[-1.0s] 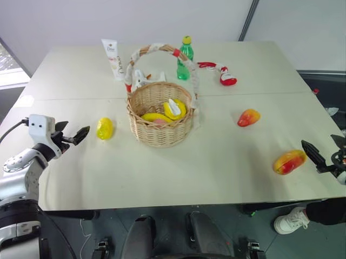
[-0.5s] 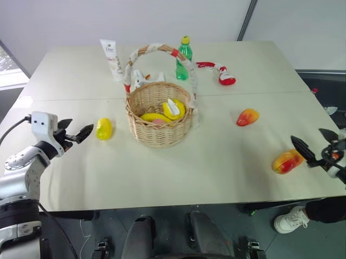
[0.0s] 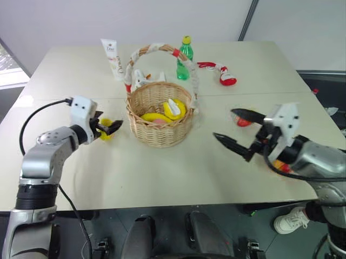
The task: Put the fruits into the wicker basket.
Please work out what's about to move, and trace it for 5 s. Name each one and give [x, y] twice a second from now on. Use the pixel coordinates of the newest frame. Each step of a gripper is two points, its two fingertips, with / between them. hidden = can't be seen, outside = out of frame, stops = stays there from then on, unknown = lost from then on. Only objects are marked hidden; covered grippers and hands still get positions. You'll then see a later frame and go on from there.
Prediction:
yellow lemon: [105, 128] [105, 128] [111, 104] [138, 98] [156, 106] [159, 107] stops
small red-orange mango: [249, 118] [249, 118] hidden hidden [251, 118] [248, 118] [203, 111] [165, 93] [168, 90] stops
left gripper: [103, 112]/[123, 121] [101, 124]/[118, 129] [107, 100]/[125, 109] [137, 89]/[154, 103] [162, 93]/[177, 112] [173, 98]/[186, 123] [141, 98]/[156, 119] [130, 97]/[146, 116] [149, 100]/[164, 119] [185, 107]/[196, 131] [192, 112]/[202, 136]
right gripper: [213, 133]/[230, 110] [188, 147]/[201, 119] [192, 143]/[207, 118] [217, 127]/[235, 112] [239, 114]/[259, 107] [240, 116]/[252, 107] [193, 114]/[207, 100] [155, 97]/[172, 85] [180, 117]/[197, 92] [268, 159]/[284, 134] [293, 175]/[293, 149]

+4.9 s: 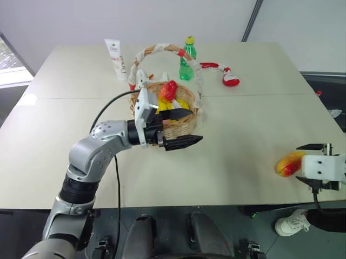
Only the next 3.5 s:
yellow lemon: [159, 107] [159, 107] [159, 107] [159, 107] [159, 107] [160, 107] [230, 92] [277, 86]
small red-orange mango: [167, 91] [167, 91] [167, 91] [167, 91] [167, 91] [167, 91] [239, 82] [287, 82]
large red-yellow mango: [292, 163] [285, 160] [190, 109] [163, 107] [155, 112] [157, 112] [222, 97] [265, 92]
wicker basket: [162, 108] [162, 108] [162, 108] [162, 108] [162, 108] [165, 108] [231, 94] [274, 91]
half-peeled banana: [175, 109] [175, 109] [175, 109] [175, 109] [175, 109] [179, 109] [243, 100] [285, 100]
left gripper: [193, 112]/[203, 137] [186, 109]/[198, 134] [138, 107]/[151, 128] [130, 106]/[145, 126] [136, 103]/[150, 123] [140, 102]/[155, 121] [147, 99]/[162, 117] [151, 97]/[166, 114]
right gripper: [295, 176]/[296, 148] [283, 167]/[282, 150] [188, 120]/[194, 98] [152, 107]/[165, 77] [171, 100]/[190, 79] [193, 91]/[209, 86] [263, 85]/[272, 84] [308, 90]/[316, 88]

